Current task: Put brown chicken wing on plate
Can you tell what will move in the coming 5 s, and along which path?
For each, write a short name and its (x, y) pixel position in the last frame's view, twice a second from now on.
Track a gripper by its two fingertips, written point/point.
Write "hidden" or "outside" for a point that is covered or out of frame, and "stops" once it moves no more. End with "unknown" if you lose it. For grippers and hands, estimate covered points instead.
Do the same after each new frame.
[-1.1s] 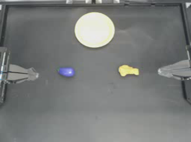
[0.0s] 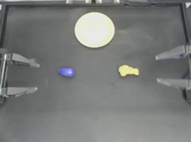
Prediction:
brown toy chicken wing: (128, 71) (128, 71) (128, 71) (128, 71) (128, 71) (128, 70) (126, 68) (116, 52) (103, 33) (95, 27) (94, 27)
left gripper: (39, 66)/(37, 89) (41, 64)/(39, 86) (42, 63)/(41, 86) (44, 64)/(42, 86) (44, 64)/(43, 86) (44, 64)/(43, 86) (44, 64)/(43, 85) (45, 64)/(44, 85) (46, 64)/(45, 86) stops
right gripper: (156, 58)/(157, 80) (146, 51)/(144, 70) (135, 54)/(134, 72) (128, 56)/(128, 75) (125, 59)/(125, 77) (125, 62)/(125, 76) (124, 64)/(124, 72) (114, 49)/(114, 57) (102, 30)/(100, 37) (95, 23)/(93, 29) (93, 22)/(91, 29)

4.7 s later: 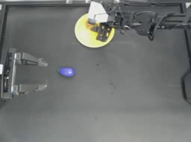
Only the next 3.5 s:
left gripper: (47, 65)/(47, 86) (47, 64)/(47, 85) (47, 64)/(47, 85) (47, 64)/(47, 85) (47, 63)/(47, 84) (47, 62)/(47, 82) stops
right gripper: (93, 23)/(91, 29) (94, 21)/(91, 29) (95, 19)/(91, 29) (95, 17)/(91, 29) (100, 19)/(95, 35) (105, 22)/(100, 41) (114, 31)/(110, 51) (123, 41)/(121, 61)

